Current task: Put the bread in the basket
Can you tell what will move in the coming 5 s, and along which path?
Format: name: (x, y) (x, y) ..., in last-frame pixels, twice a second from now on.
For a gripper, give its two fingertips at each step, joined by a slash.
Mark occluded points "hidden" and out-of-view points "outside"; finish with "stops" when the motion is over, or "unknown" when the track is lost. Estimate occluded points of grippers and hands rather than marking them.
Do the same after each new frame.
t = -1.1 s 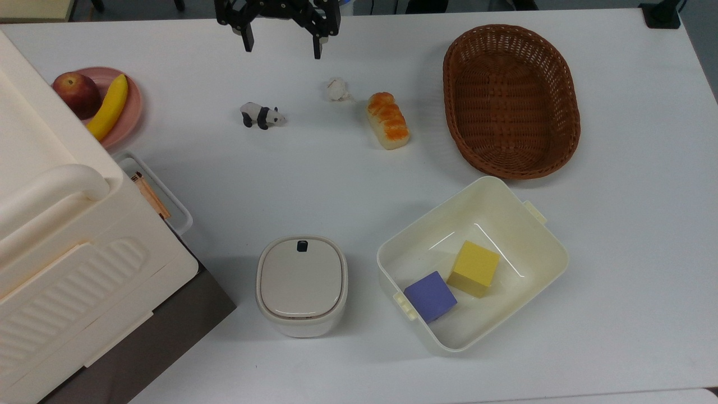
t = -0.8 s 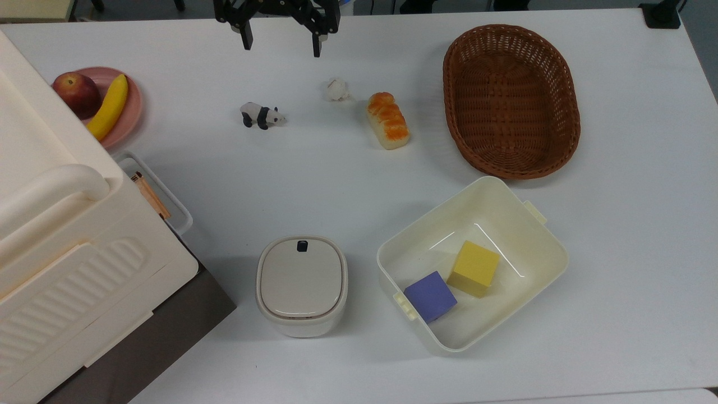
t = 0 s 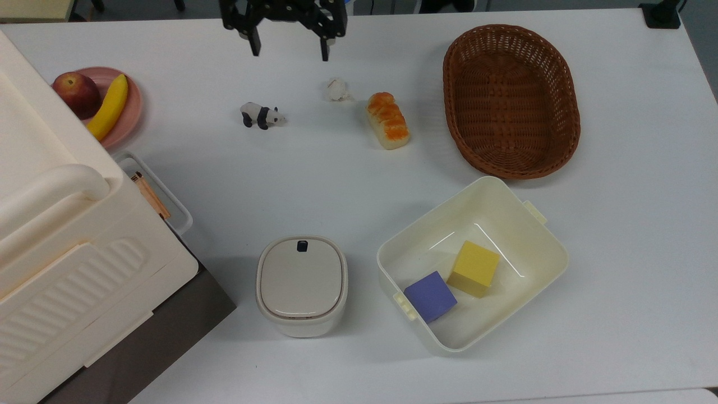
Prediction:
golden bread loaf: (388, 120) (388, 120) (388, 120) (388, 120) (389, 121) (392, 124) (399, 113) (442, 86) (494, 76) (507, 87) (504, 91)
gripper: (259, 53)/(322, 58) (342, 94)/(396, 89) (359, 95)/(406, 86) (370, 109)/(412, 95) (370, 119)/(409, 104) (385, 120)/(394, 117) (384, 111)/(390, 109) (440, 79)/(445, 78) (496, 68)/(513, 61) (508, 74)/(549, 56) (414, 63)/(467, 57)

